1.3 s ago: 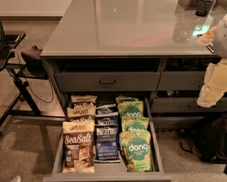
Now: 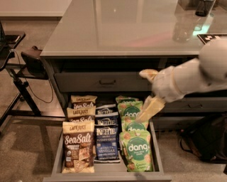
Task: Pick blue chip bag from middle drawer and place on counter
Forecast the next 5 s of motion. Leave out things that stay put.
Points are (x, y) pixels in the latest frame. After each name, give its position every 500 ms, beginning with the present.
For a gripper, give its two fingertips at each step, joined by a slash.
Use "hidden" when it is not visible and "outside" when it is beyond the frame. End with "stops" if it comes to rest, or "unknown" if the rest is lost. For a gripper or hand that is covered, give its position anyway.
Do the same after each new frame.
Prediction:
blue Kettle chip bag: (107, 144) (107, 144) (107, 144) (107, 144) (107, 144) (107, 144) (107, 144) (107, 144) (107, 144) (107, 147) (107, 150)
robot gripper: (140, 73)/(137, 121) (128, 83)/(121, 126) (121, 93)/(112, 131) (118, 102)/(109, 136) (117, 108)/(107, 140) (115, 114)/(106, 145) (113, 117)/(105, 146) (111, 121)/(102, 149) (110, 122)/(102, 150) (107, 128)/(103, 144) (105, 134)/(103, 138)

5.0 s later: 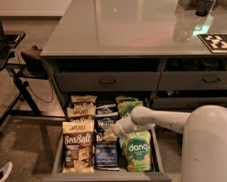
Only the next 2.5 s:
blue Kettle chip bag: (107, 150) (105, 148) (101, 146) (95, 138) (99, 130) (106, 124)
robot gripper: (105, 134)/(103, 138) (103, 134)/(101, 138) (96, 134)/(95, 138) (92, 125)/(91, 129) (96, 115)/(95, 119) (103, 107)/(101, 112)

